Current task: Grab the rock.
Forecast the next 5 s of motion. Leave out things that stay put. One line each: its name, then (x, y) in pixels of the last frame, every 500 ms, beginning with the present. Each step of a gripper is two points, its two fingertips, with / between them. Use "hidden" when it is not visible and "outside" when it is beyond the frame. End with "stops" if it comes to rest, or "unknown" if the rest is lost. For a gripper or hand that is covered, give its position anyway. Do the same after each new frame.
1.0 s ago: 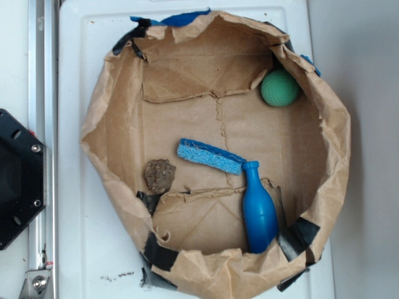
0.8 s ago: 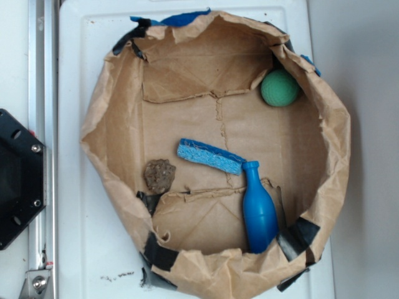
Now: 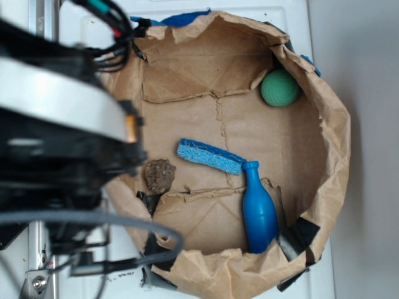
robot's right gripper: (107, 110)/(117, 195) (140, 101)/(149, 171) (133, 109)/(141, 173) (134, 109)/(141, 173) (162, 107)/(177, 170) (227, 108)/(243, 165) (200, 129)/(209, 185) (185, 131)/(191, 188) (171, 133)/(175, 190) (164, 137)/(169, 192) (163, 137)/(168, 189)

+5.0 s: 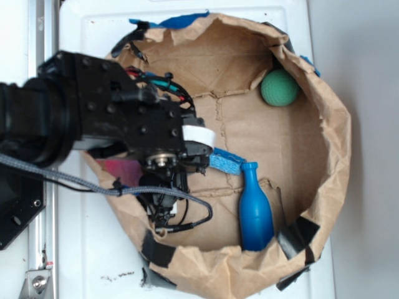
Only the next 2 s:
robot's right gripper: (163, 137)/(168, 189) (162, 140)/(166, 189) (161, 143)/(166, 186) (160, 127)/(168, 173) (171, 96)/(189, 149)

